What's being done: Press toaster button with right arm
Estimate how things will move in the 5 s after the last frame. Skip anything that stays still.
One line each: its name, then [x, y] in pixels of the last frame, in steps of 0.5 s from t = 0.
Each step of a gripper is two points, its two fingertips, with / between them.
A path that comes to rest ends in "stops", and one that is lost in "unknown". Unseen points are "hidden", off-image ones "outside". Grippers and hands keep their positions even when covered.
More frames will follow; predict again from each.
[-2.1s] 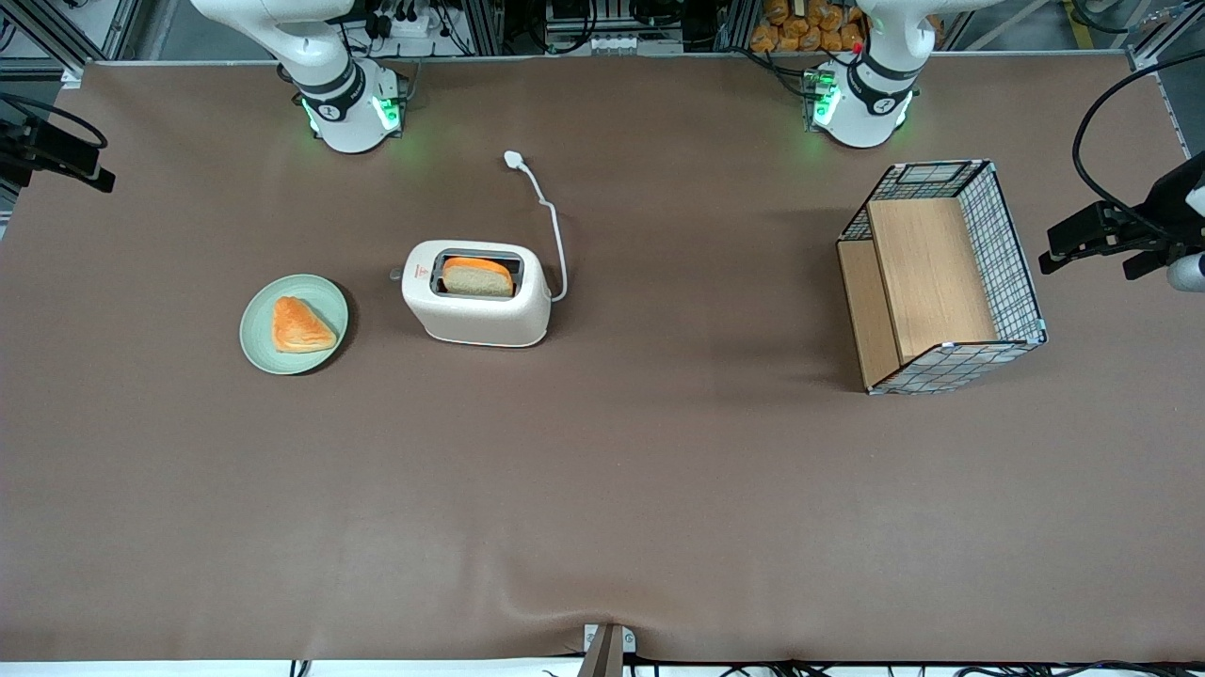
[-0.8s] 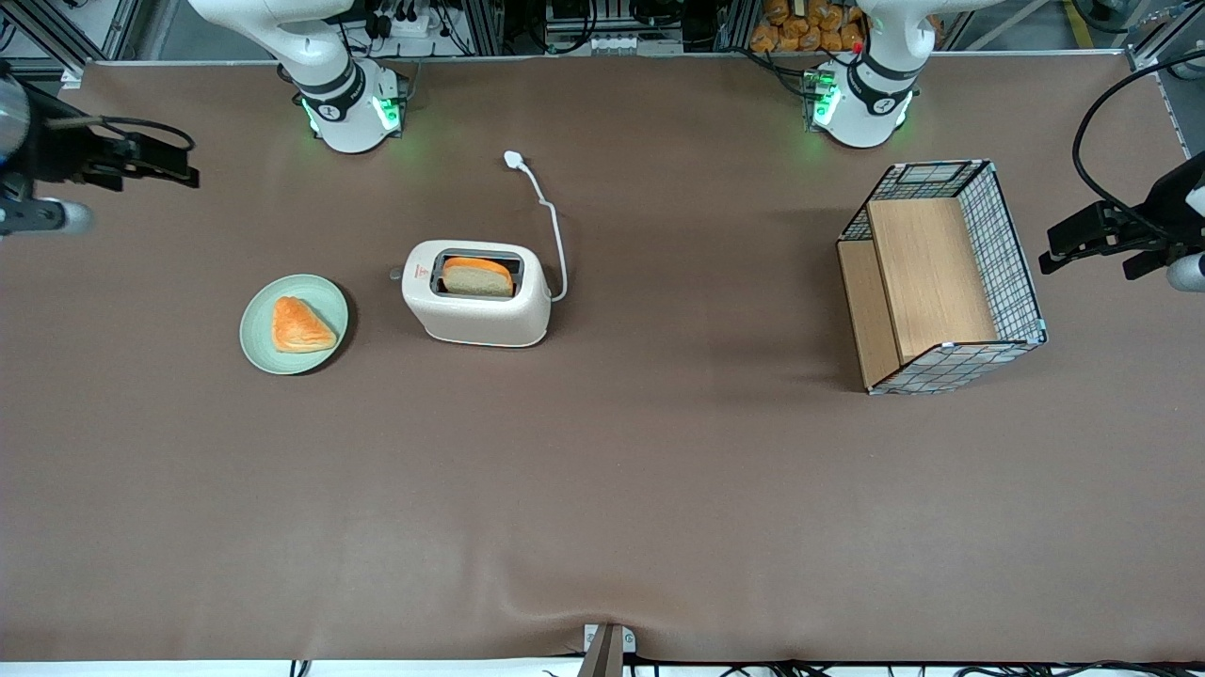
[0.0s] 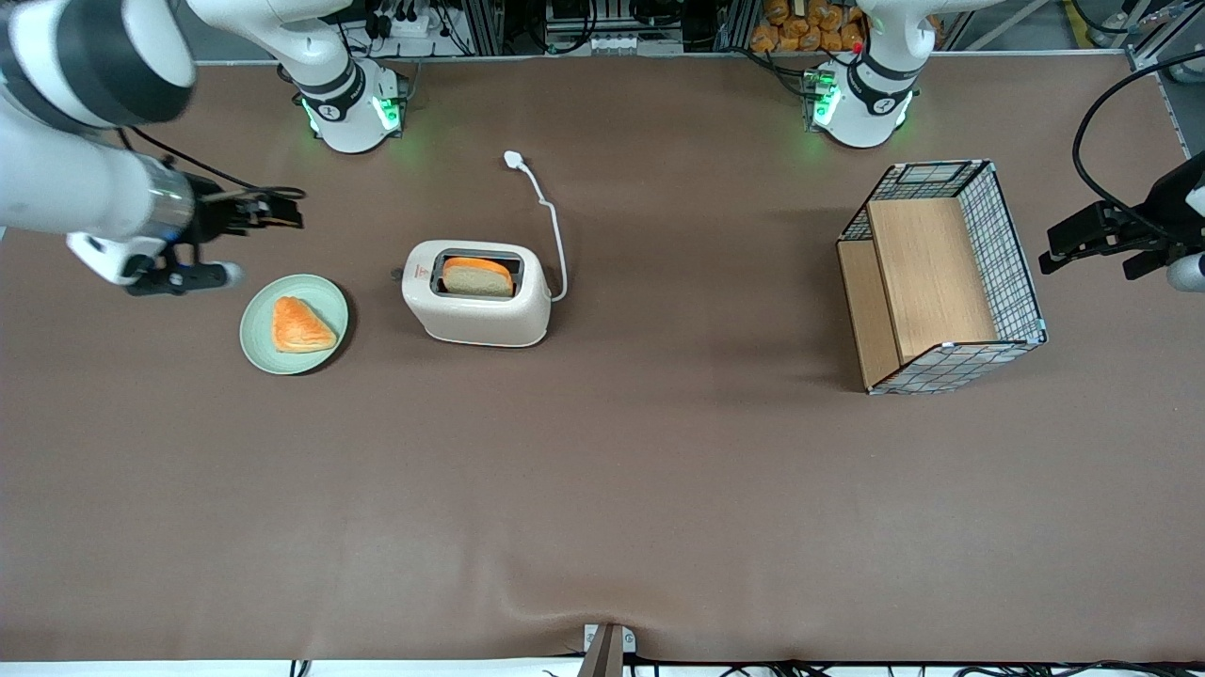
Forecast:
gripper: [249, 229]/[301, 221] [319, 243]/[327, 242] [357, 254]/[357, 253] [375, 255]/[376, 255] [388, 268]/[388, 268] stops

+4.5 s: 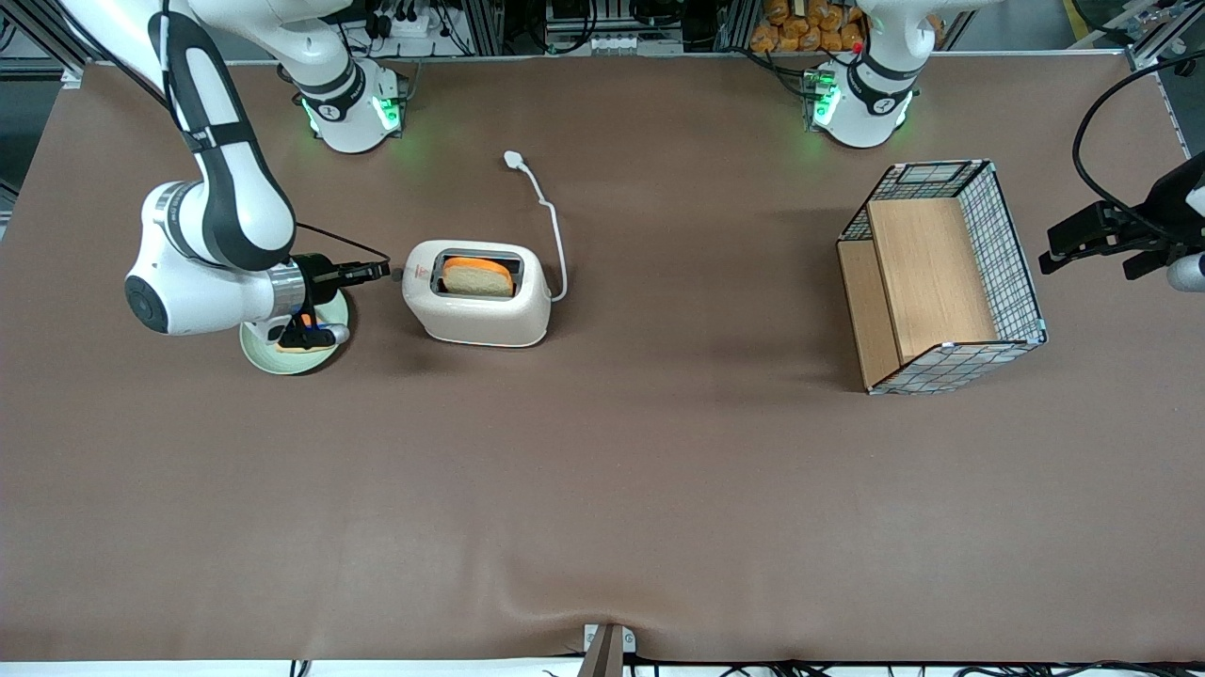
gripper: [387, 268]/[387, 268] [393, 266]/[393, 266] [397, 269]/[398, 269] [402, 268]/[402, 268] [404, 269]/[405, 268] [405, 269]/[405, 269] [407, 272]/[407, 272] [404, 281]/[404, 281] [390, 290]/[390, 290] [305, 307]/[328, 303] [189, 319]/[243, 304]

